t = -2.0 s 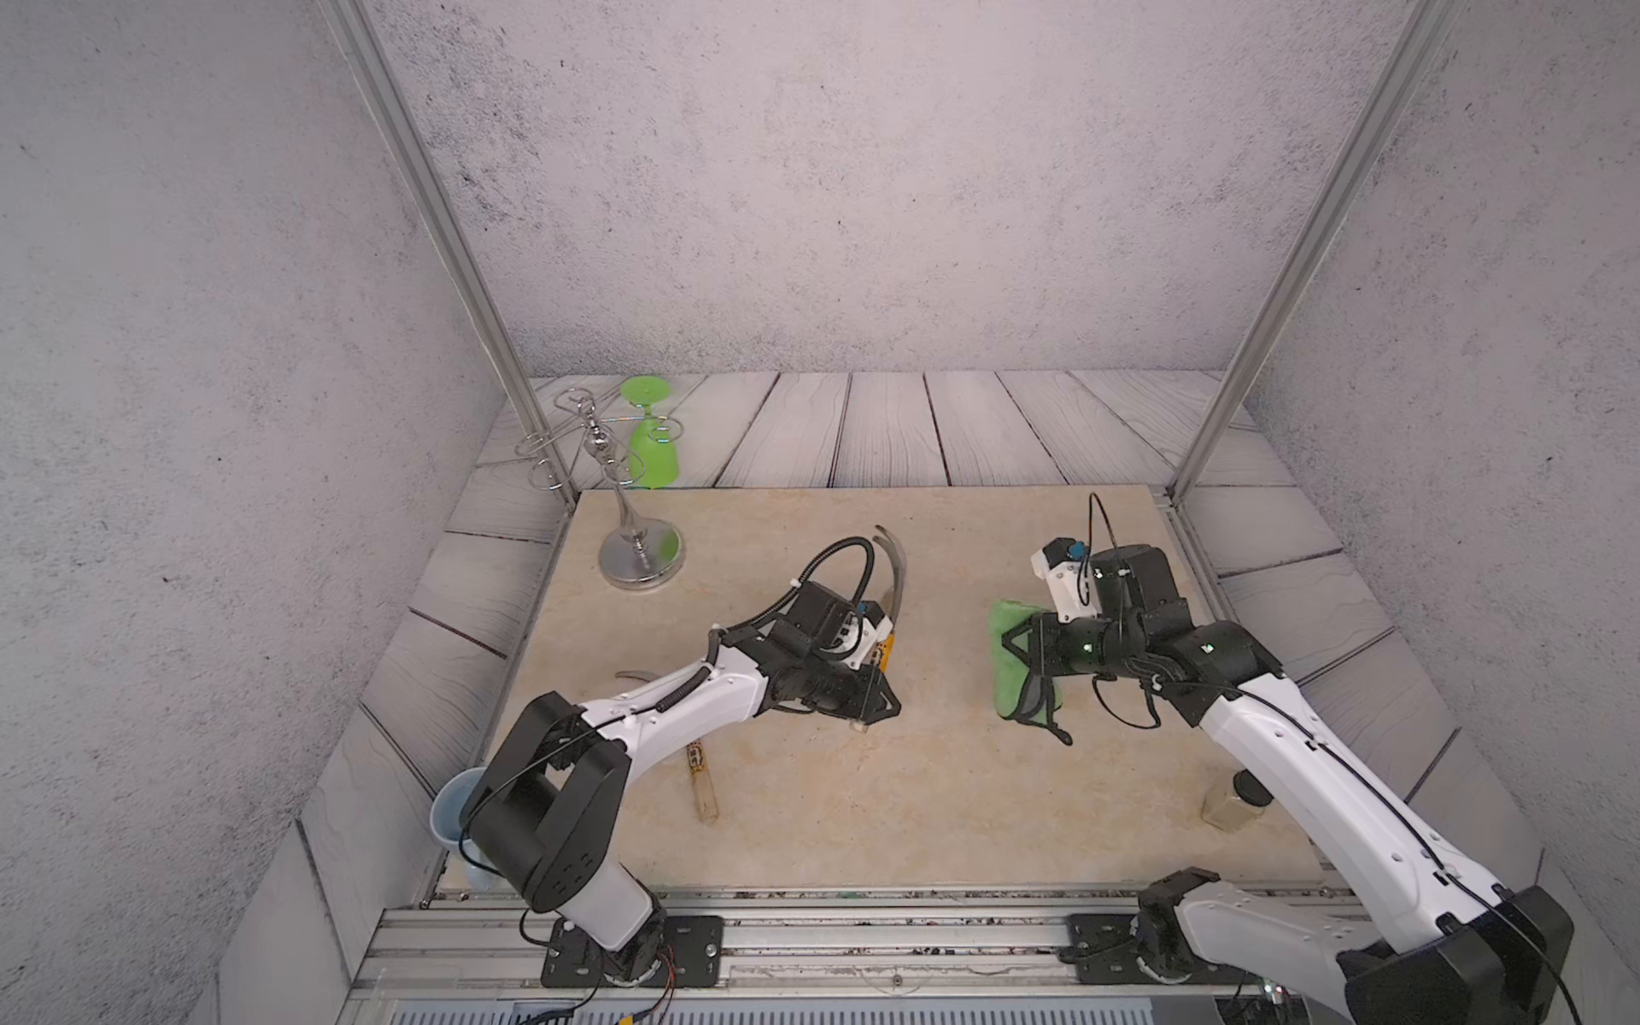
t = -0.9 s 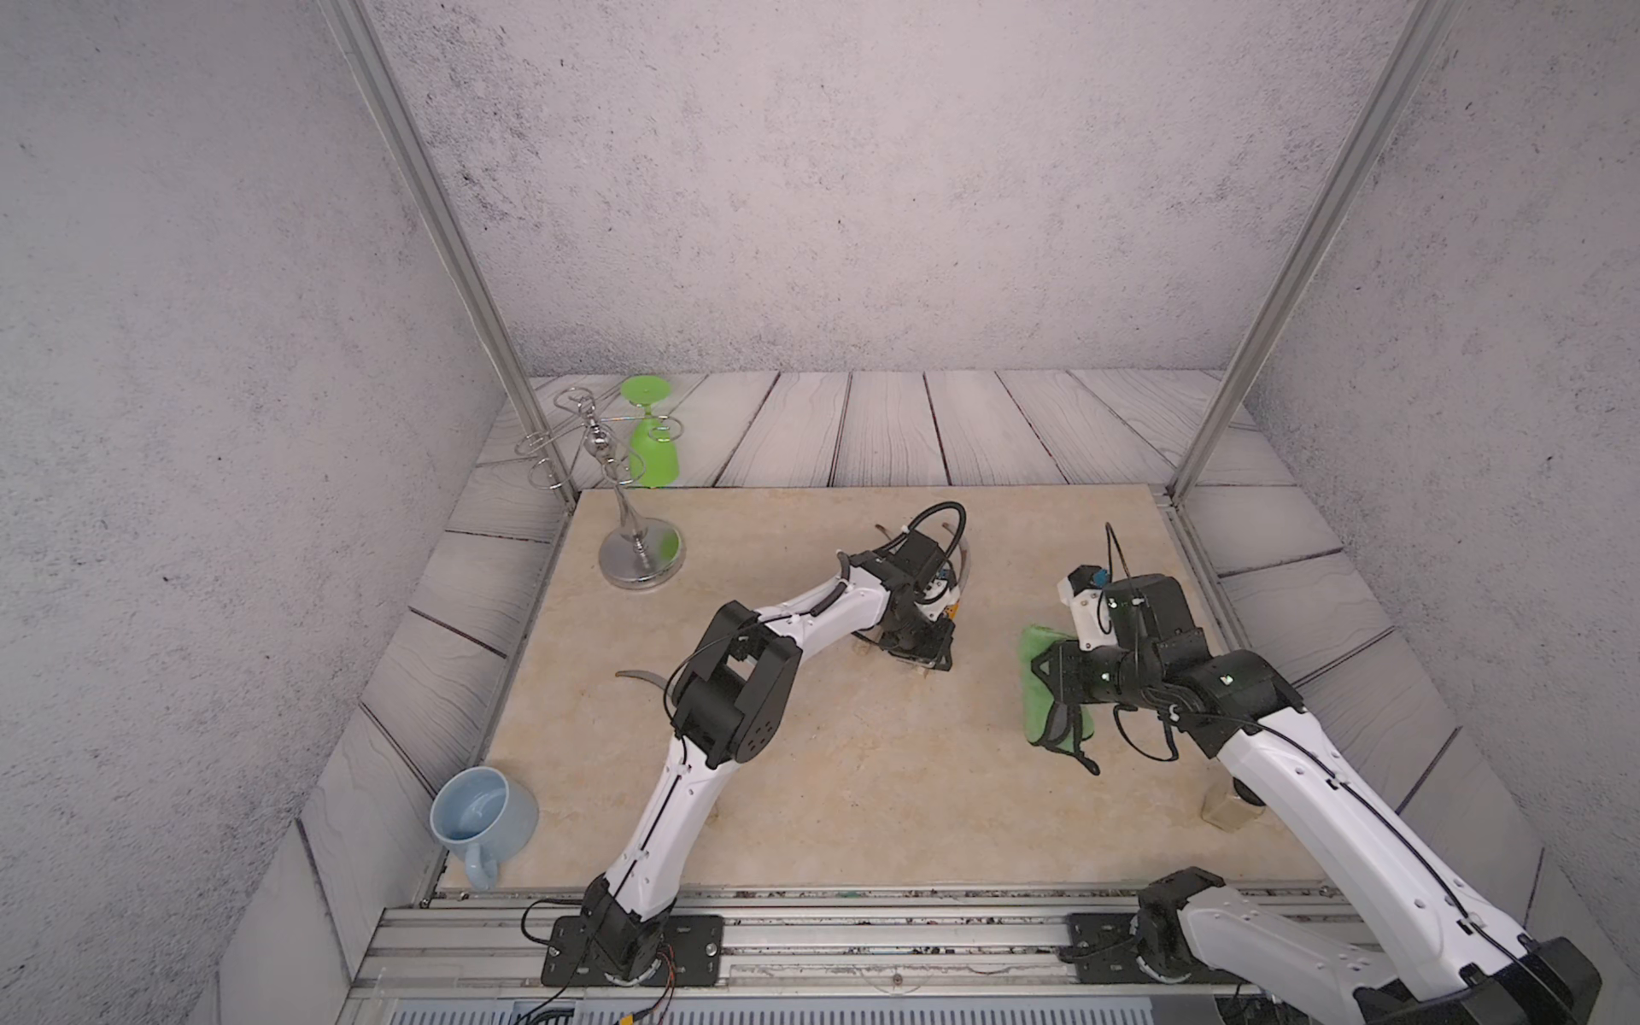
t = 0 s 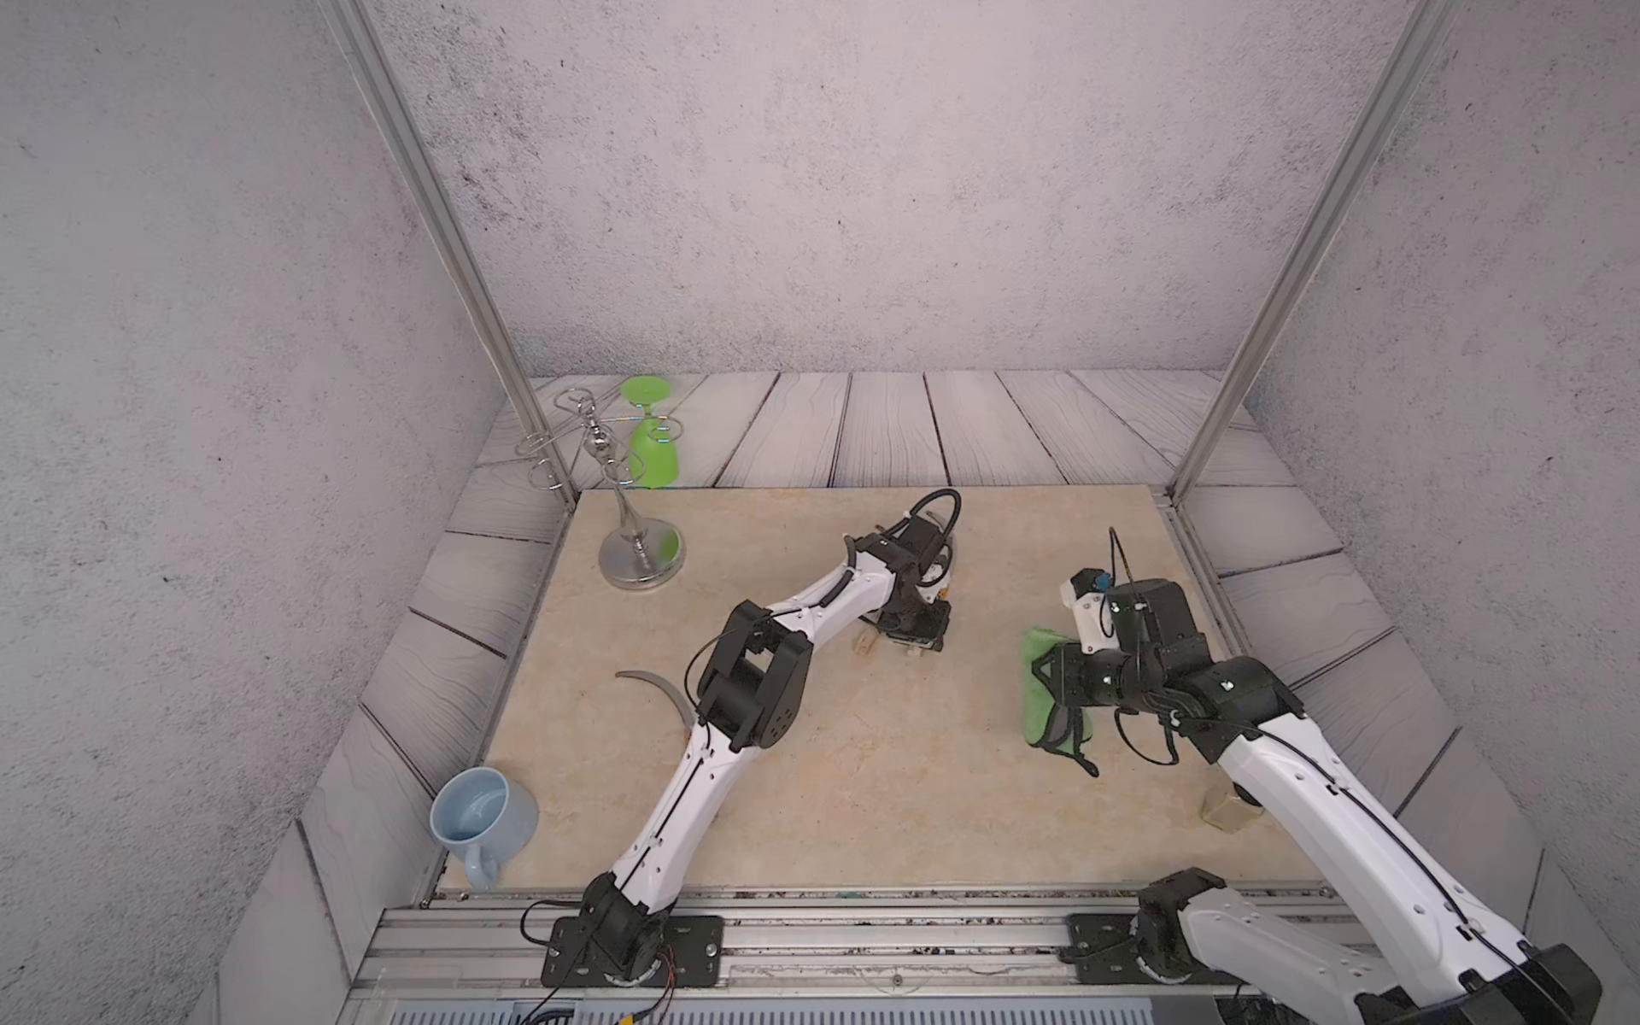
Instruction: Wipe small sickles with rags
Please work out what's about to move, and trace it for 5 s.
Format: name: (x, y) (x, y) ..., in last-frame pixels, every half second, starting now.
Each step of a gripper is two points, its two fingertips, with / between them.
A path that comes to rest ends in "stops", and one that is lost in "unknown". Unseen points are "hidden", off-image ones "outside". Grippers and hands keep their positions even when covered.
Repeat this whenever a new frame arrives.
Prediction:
small sickle with wooden handle: (684, 743) (684, 743) (684, 743) (684, 743) (684, 743) (684, 743) (684, 743) (684, 743) (699, 735) (796, 734) (893, 749)
green rag with black trim: (1056, 694) (1051, 692) (1051, 692) (1043, 694) (1035, 692) (1032, 692) (1026, 692) (1023, 690) (1022, 687) (1028, 681) (1034, 676)
robot's left gripper: (928, 647)/(942, 650) (925, 645)/(942, 648) (913, 630)/(935, 634) (794, 696)/(822, 698) (726, 764)/(757, 759) (718, 783)/(751, 779) (695, 797)/(728, 789) (688, 816)/(719, 806) (709, 809)/(726, 804) (780, 795)/(797, 797) (854, 824)/(871, 835)

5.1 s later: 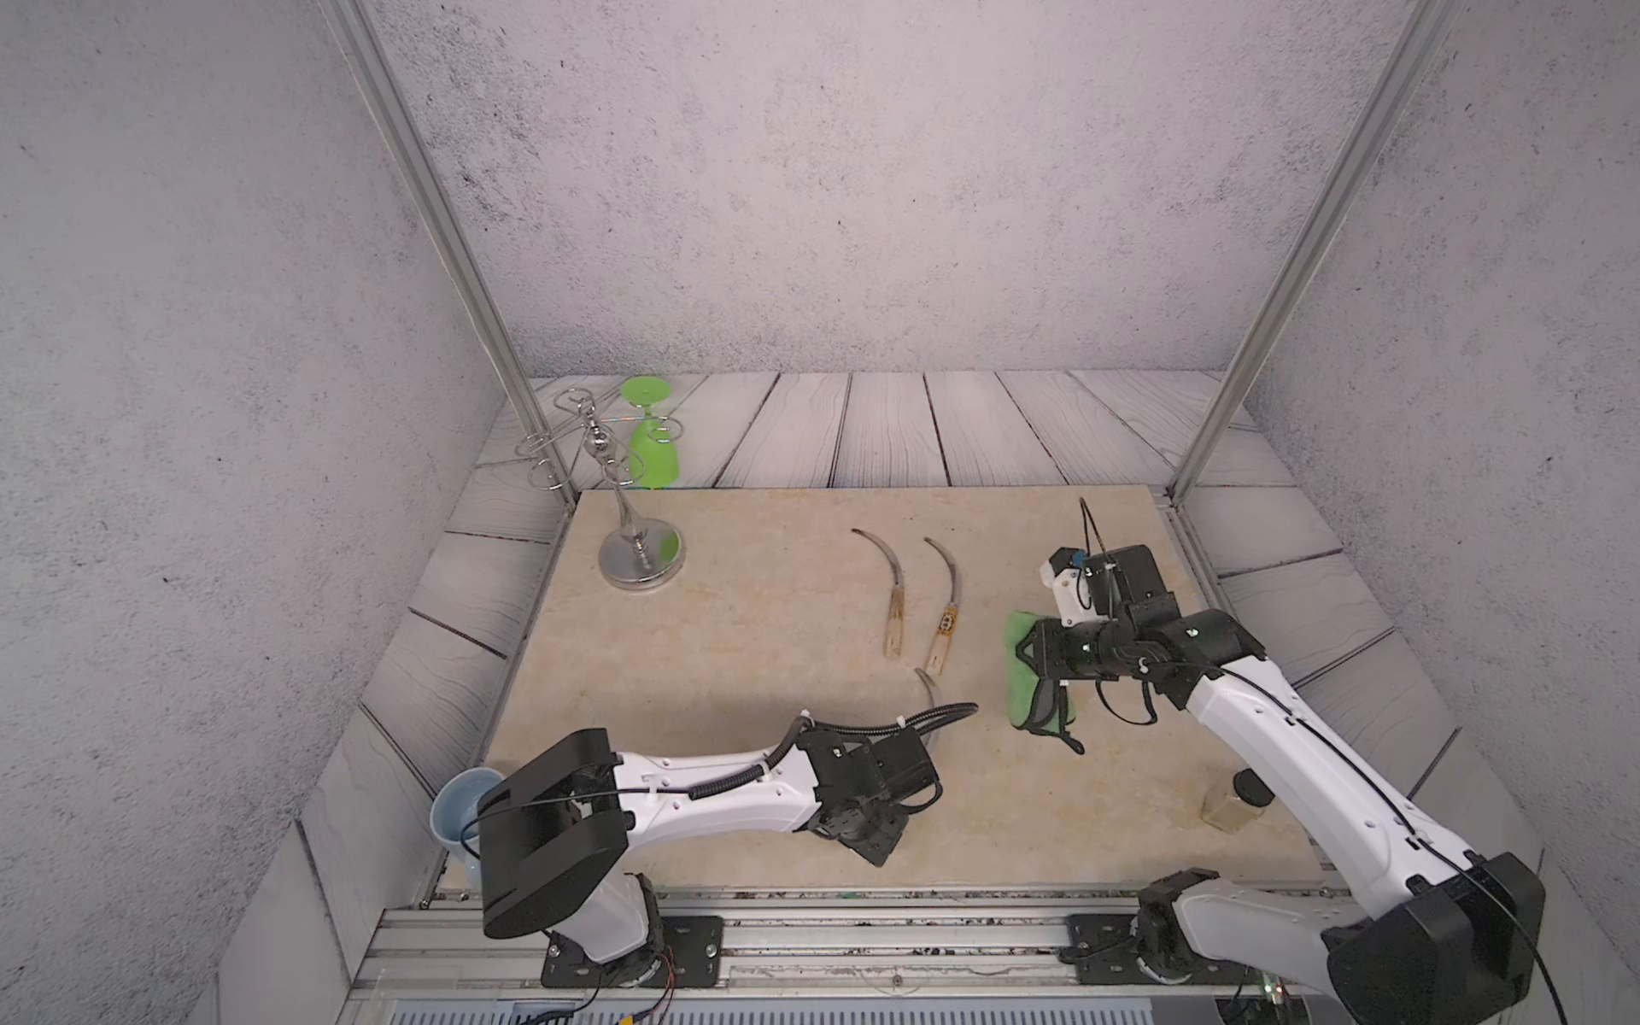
small sickle with wooden handle: (907, 756) (971, 765) (1006, 766) (1012, 766) (1011, 765) (1009, 760) (1001, 750) (989, 738) (996, 750) stops
green rag with black trim: (1035, 676) (1054, 675) (1065, 669) (1064, 663) (1055, 674) (1053, 694) (1042, 722) (1049, 699) (1050, 666) (1047, 676) (1044, 714)
robot's left gripper: (862, 827)/(878, 839) (919, 822)/(933, 836) (948, 821)/(960, 836) (950, 820)/(962, 836) (950, 818)/(963, 832) (947, 813)/(960, 826) (945, 803)/(959, 816) (936, 773)/(951, 784) (948, 816)/(962, 828) stops
robot's right gripper: (1020, 649)/(1037, 649) (1035, 648)/(1053, 650) (1050, 650)/(1068, 653) (1045, 626)/(1062, 629) (1039, 660)/(1056, 663) (1039, 681)/(1056, 684) (1028, 709)/(1044, 712) (1039, 713)/(1058, 717) (1043, 618)/(1061, 621) (1037, 650)/(1053, 651) (1043, 679)/(1060, 680)

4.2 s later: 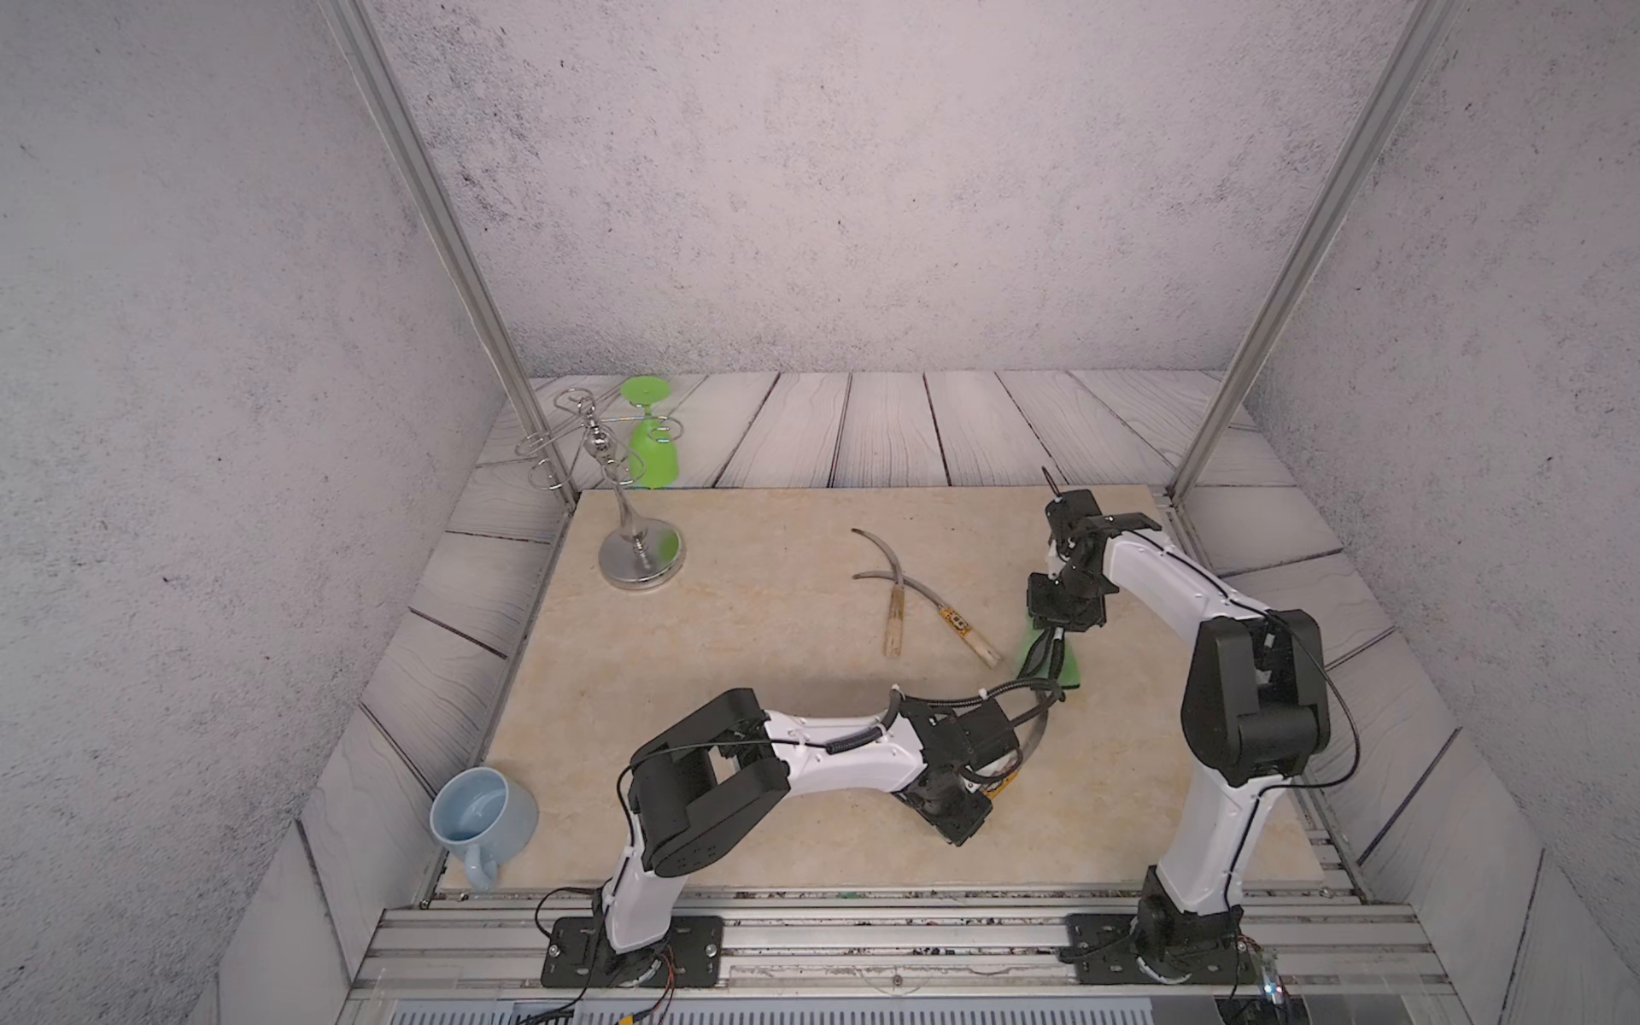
small sickle with wooden handle: (1004, 761) (1003, 753) (1001, 746) (999, 738) (999, 737) (997, 736) (996, 732) (993, 725) (992, 720) stops
green rag with black trim: (1048, 653) (1046, 691) (1043, 729) (1040, 766) (1056, 730) (1054, 711) (1047, 710) (1042, 710) (1037, 714) (1029, 737) (1017, 764)
robot's left gripper: (951, 821)/(965, 834) (951, 819)/(966, 832) (949, 815)/(964, 827) (950, 794)/(965, 806) (943, 796)/(965, 813) (948, 804)/(962, 814) (953, 794)/(972, 807) stops
robot's right gripper: (1038, 624)/(1054, 627) (1039, 663)/(1055, 664) (1047, 697)/(1063, 699) (1033, 748)/(1049, 749) (1047, 692)/(1066, 694) (1042, 683)/(1060, 685) (1036, 685)/(1055, 687) (1036, 683)/(1054, 685) (1021, 697)/(1036, 699) (1002, 716)/(1017, 718) (985, 735)/(999, 740)

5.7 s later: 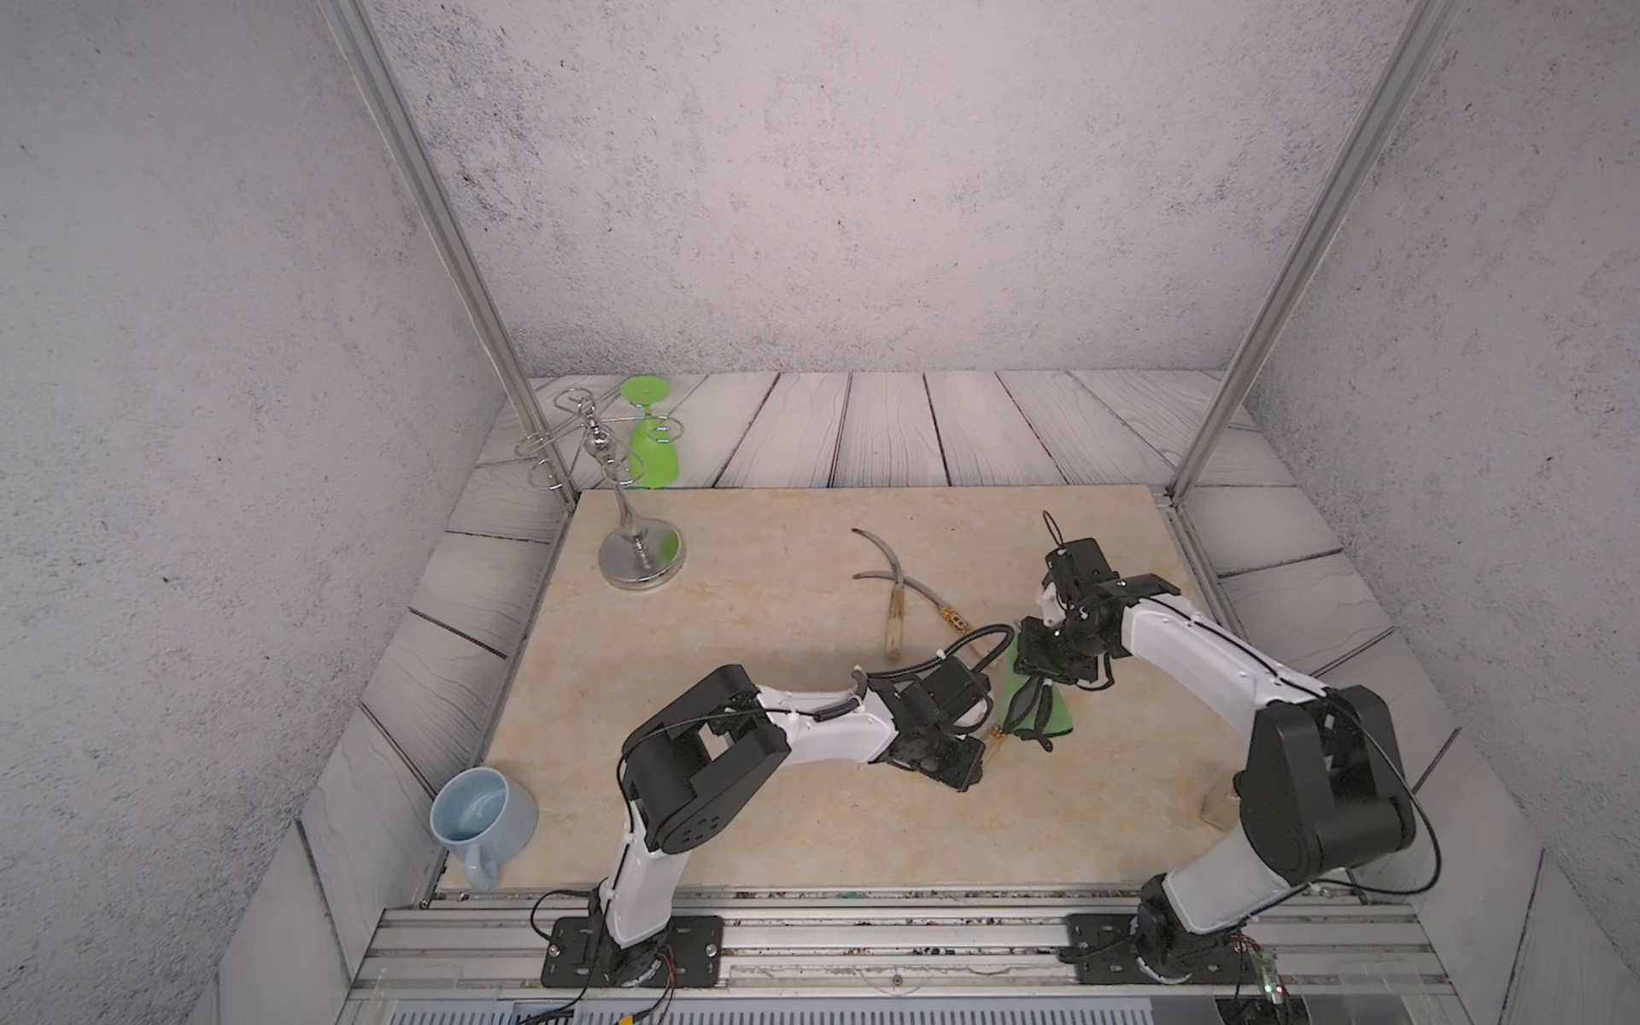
small sickle with wooden handle: (989, 705) (989, 705) (989, 703) (989, 699) (990, 697) (995, 697) (1000, 698) (1001, 692) (997, 652) (993, 626) (982, 611)
green rag with black trim: (1035, 697) (1022, 717) (1019, 745) (1036, 747) (1081, 730) (1090, 731) (1092, 733) (1088, 721) (1058, 661) (1035, 619) (1019, 616)
robot's left gripper: (964, 772)/(978, 778) (963, 772)/(977, 779) (959, 778)/(973, 784) (951, 768)/(965, 775) (945, 761)/(973, 775) (969, 738)/(995, 753) (980, 737)/(994, 745) (988, 728)/(1002, 735) (979, 685)/(989, 688) (997, 666)/(1001, 667) (991, 655)/(995, 654)
robot's right gripper: (1018, 667)/(1032, 672) (996, 698)/(1010, 701) (977, 726)/(990, 730) (1017, 722)/(1032, 727) (1064, 699)/(1081, 705) (1074, 696)/(1092, 702) (1076, 701)/(1094, 707) (1082, 695)/(1100, 701) (1056, 634)/(1069, 640) (1021, 585)/(1031, 590) (994, 587)/(1003, 591)

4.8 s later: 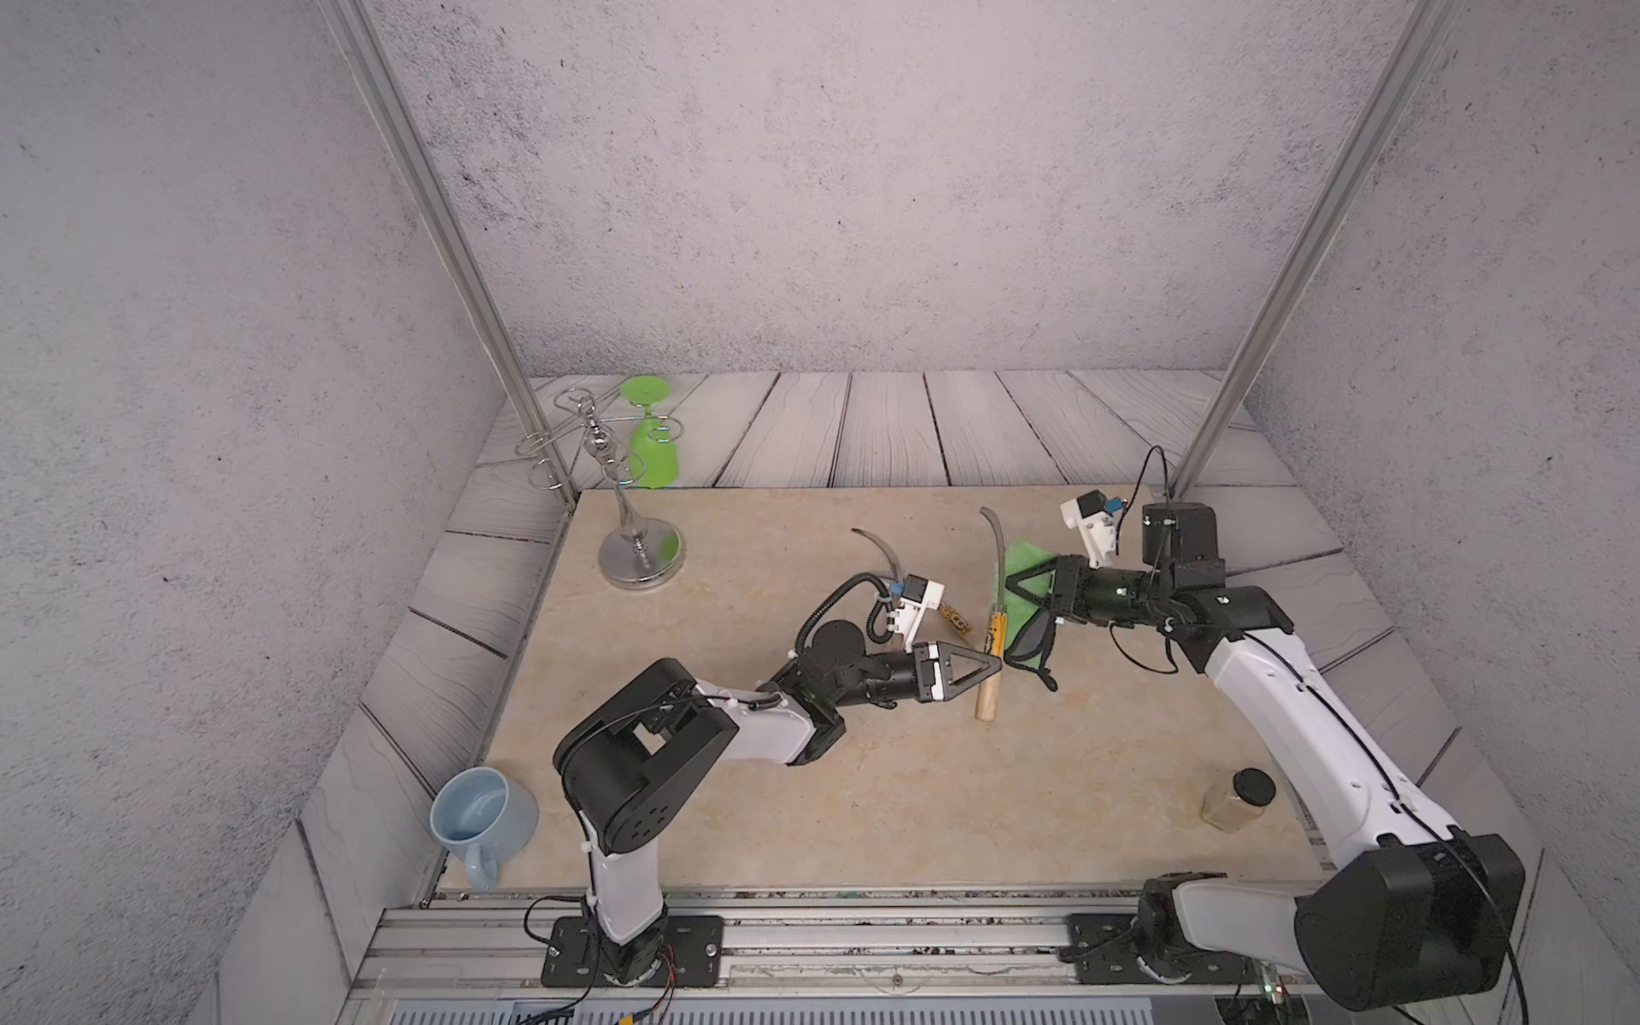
small sickle with wooden handle: (992, 623) (967, 594) (944, 565) (942, 580) (947, 602) (944, 589) (937, 597) (943, 644) (953, 682) (963, 686) (963, 669)
green rag with black trim: (1028, 610) (1006, 625) (990, 663) (987, 639) (983, 608) (975, 654) (1000, 688) (1006, 627) (993, 563) (976, 543) (976, 546)
robot's left gripper: (995, 661)/(999, 661) (984, 650)/(988, 650) (950, 589)/(953, 588) (934, 610)/(937, 609) (953, 647)/(957, 647) (952, 628)/(956, 627) (944, 626)/(949, 625) (925, 679)/(930, 681) (953, 727)/(957, 731) (959, 729)/(963, 732) (967, 711)/(973, 714)
robot's right gripper: (1007, 582)/(1017, 586) (986, 589)/(995, 592) (967, 645)/(976, 649) (998, 616)/(1010, 620) (961, 569)/(970, 572) (962, 627)/(971, 630) (985, 676)/(996, 678) (1012, 598)/(1027, 601) (982, 536)/(993, 542) (967, 518)/(975, 525) (971, 527)/(977, 535)

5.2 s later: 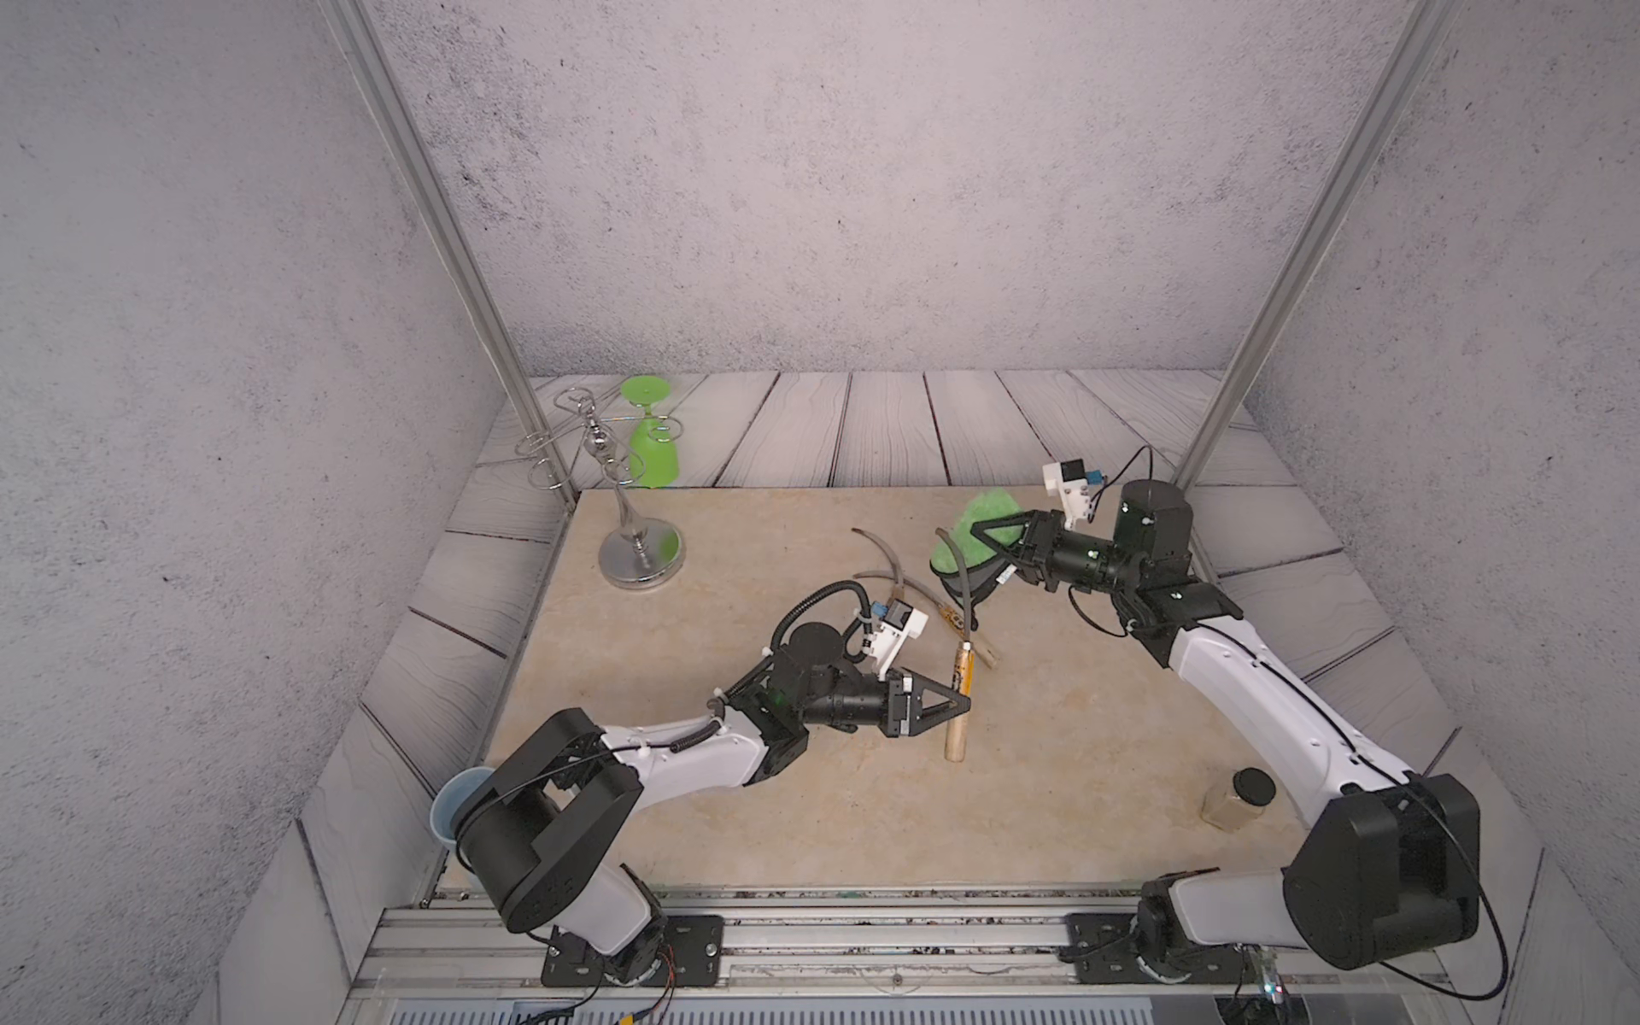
small sickle with wooden handle: (961, 656) (948, 615) (923, 587) (895, 614) (887, 641) (888, 647) (894, 651) (920, 651) (945, 649) (956, 642) (962, 626)
green rag with black trim: (976, 548) (981, 548) (977, 581) (985, 632) (1001, 692) (1003, 720) stops
robot's left gripper: (962, 699)/(969, 703) (955, 663)/(961, 666) (936, 625)/(941, 626) (898, 655)/(903, 657) (884, 688)/(890, 691) (886, 692)/(893, 693) (894, 692)/(900, 693) (918, 694)/(923, 695) (946, 694)/(951, 696) (954, 686)/(960, 687) (949, 666)/(960, 669)
robot's right gripper: (973, 528)/(977, 537) (976, 527)/(978, 536) (978, 556)/(981, 564) (985, 608)/(993, 615) (993, 674)/(1007, 680) (990, 708)/(1012, 716) (1013, 684)/(1058, 691) (978, 652)/(1014, 654) (940, 644)/(968, 647) (939, 646)/(947, 648) (944, 627)/(952, 631)

